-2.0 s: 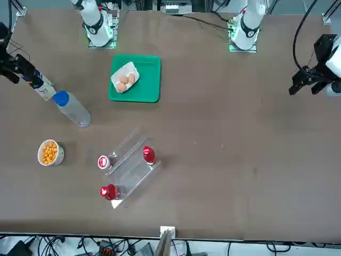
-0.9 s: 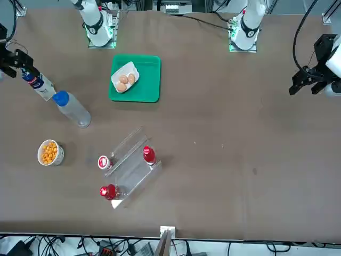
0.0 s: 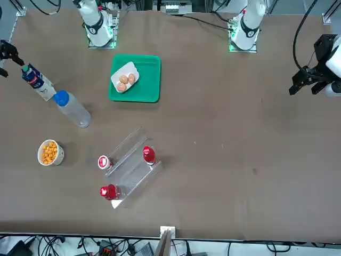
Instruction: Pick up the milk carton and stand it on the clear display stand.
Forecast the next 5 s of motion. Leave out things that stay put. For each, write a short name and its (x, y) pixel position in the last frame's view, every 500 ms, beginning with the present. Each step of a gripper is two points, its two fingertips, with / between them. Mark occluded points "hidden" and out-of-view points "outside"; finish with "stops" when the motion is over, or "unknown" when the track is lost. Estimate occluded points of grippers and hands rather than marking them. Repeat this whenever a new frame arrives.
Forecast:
blue and white milk carton: (39, 83) (39, 83) (39, 83) (39, 83) (39, 83) (39, 83) (39, 83) (25, 85) (11, 91) (23, 108) (61, 126)
left gripper: (23, 65)/(7, 76) (26, 65)/(11, 76) (31, 67)/(17, 77) (35, 68)/(21, 79) (38, 70)/(23, 80) (38, 71)/(26, 81) (37, 73)/(27, 81) (23, 74)/(11, 82) (5, 76)/(0, 85) (19, 94)/(5, 105) (61, 114)/(47, 126)

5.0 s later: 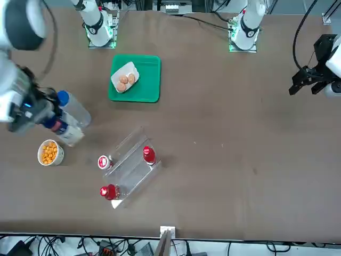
blue and white milk carton: (61, 126) (92, 143) (108, 154) (113, 156) (118, 158) stops
left gripper: (61, 114)/(47, 126) (93, 131)/(80, 144) (109, 142)/(97, 155) (115, 144)/(103, 157) (121, 147)/(109, 159) (126, 148)/(112, 161) (125, 146)/(107, 163) (113, 144)/(95, 161) (96, 141)/(75, 156) (51, 117)/(28, 126) (23, 105)/(1, 112)

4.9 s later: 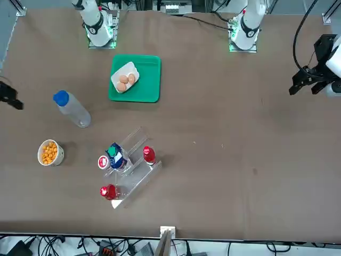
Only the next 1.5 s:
left gripper: (22, 108)/(0, 116) (27, 96)/(5, 102) (33, 84)/(10, 88) (36, 77)/(12, 82)

